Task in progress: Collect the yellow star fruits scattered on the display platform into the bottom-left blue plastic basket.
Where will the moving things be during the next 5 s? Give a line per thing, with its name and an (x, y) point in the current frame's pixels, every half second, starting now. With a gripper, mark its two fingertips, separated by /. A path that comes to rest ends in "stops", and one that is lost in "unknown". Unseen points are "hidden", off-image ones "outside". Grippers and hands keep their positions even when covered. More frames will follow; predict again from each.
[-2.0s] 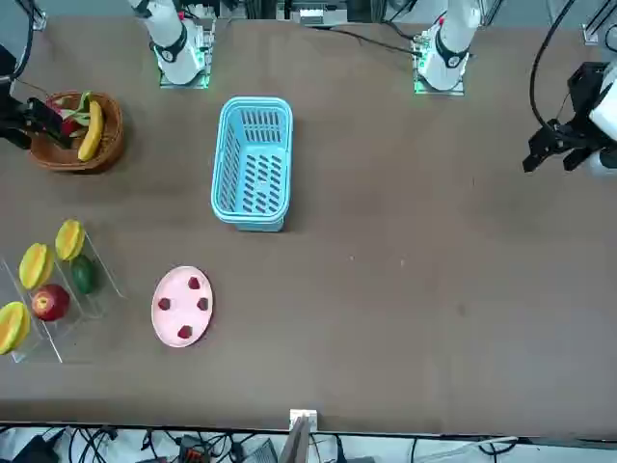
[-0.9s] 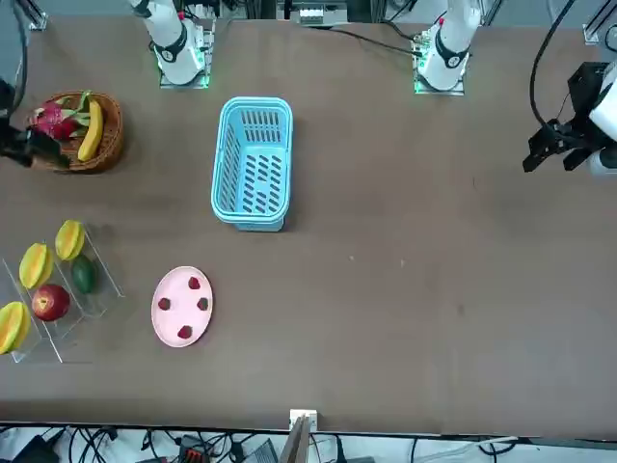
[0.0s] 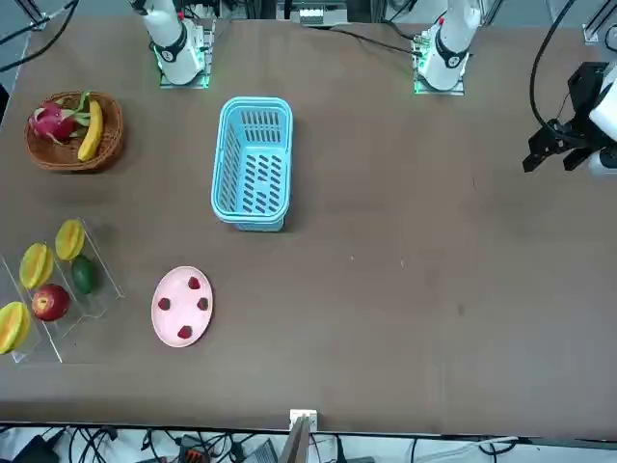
yellow star fruit: (11, 328) (11, 328) (11, 328) (11, 328) (11, 328) (11, 328) (11, 328) (10, 328) (7, 327) (8, 315) (31, 280)
left gripper: outside outside outside (6, 308)/(0, 314) (10, 317)/(0, 326) (11, 322)/(2, 329) (12, 324)/(3, 330) (12, 324)/(4, 330) (9, 322)/(2, 328) (10, 311)/(4, 317) (37, 273)/(30, 279)

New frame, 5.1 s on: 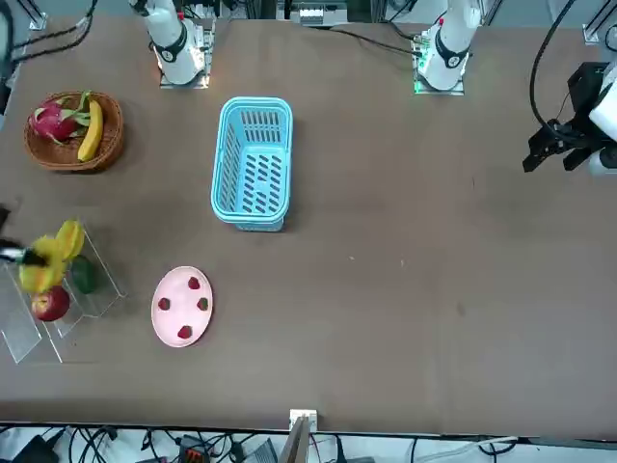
yellow star fruit: (39, 269) (139, 213) (218, 171) (248, 162) (250, 161) (249, 154) stops
left gripper: (45, 261)/(39, 267) (142, 208)/(137, 207) (222, 167)/(215, 163) (252, 153)/(242, 149) (227, 163)/(220, 152) (148, 187)/(139, 174) (66, 209)/(53, 198) (34, 224)/(25, 217) (31, 241)/(22, 237) (33, 256)/(23, 254) (40, 261)/(30, 262)

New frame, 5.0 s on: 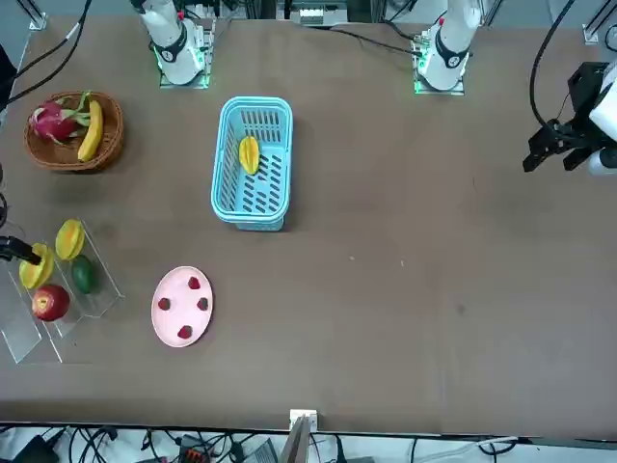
yellow star fruit: (36, 265) (36, 265) (38, 264) (50, 252) (86, 214) (169, 178) (221, 153) (231, 165) (241, 176) (252, 187) (252, 187)
left gripper: (40, 261)/(30, 262) (37, 264)/(30, 263) (38, 265)/(32, 263) (50, 254)/(45, 250) (86, 219)/(80, 214) (169, 186)/(163, 177) (227, 165)/(221, 134) (195, 178)/(193, 155) (164, 191)/(165, 176) (133, 204)/(138, 197) (85, 221)/(81, 214)

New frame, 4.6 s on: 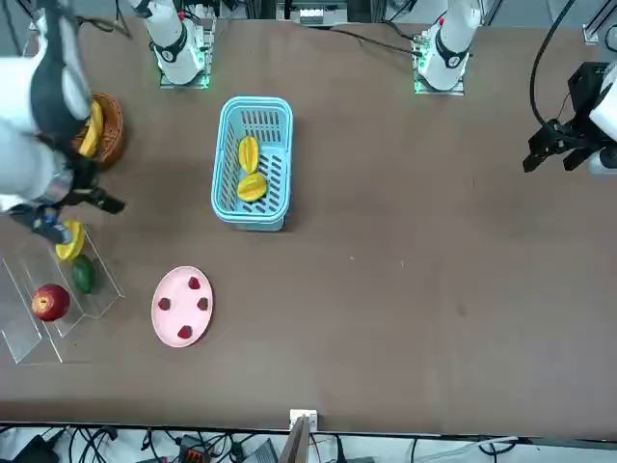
yellow star fruit: (69, 239) (69, 239) (69, 239) (69, 239) (69, 239) (69, 239) (69, 239) (69, 239) (65, 231) (92, 211) (156, 184)
left gripper: (119, 211)/(123, 204) (74, 225)/(67, 217) (64, 224)/(58, 214) (68, 225)/(62, 218) (73, 231)/(66, 225) (74, 234)/(67, 230) (75, 237)/(68, 232) (73, 237)/(67, 232) (67, 228)/(61, 224) (94, 207)/(88, 203) (158, 181)/(151, 176)

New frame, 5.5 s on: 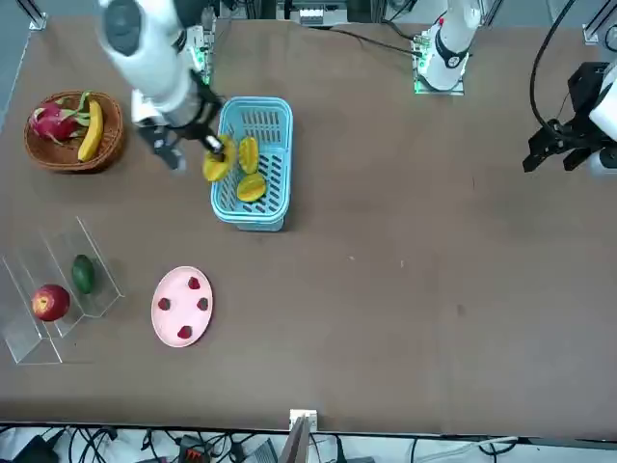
yellow star fruit: (219, 158) (248, 157) (267, 165) (271, 173) stops
left gripper: (222, 155)/(215, 149) (240, 155)/(232, 147) (227, 157)/(220, 146) (165, 155)/(157, 140) (104, 146)/(98, 127) (87, 140)/(81, 120) (78, 142)/(70, 121) (81, 145)/(73, 122) (85, 140)/(79, 118) stops

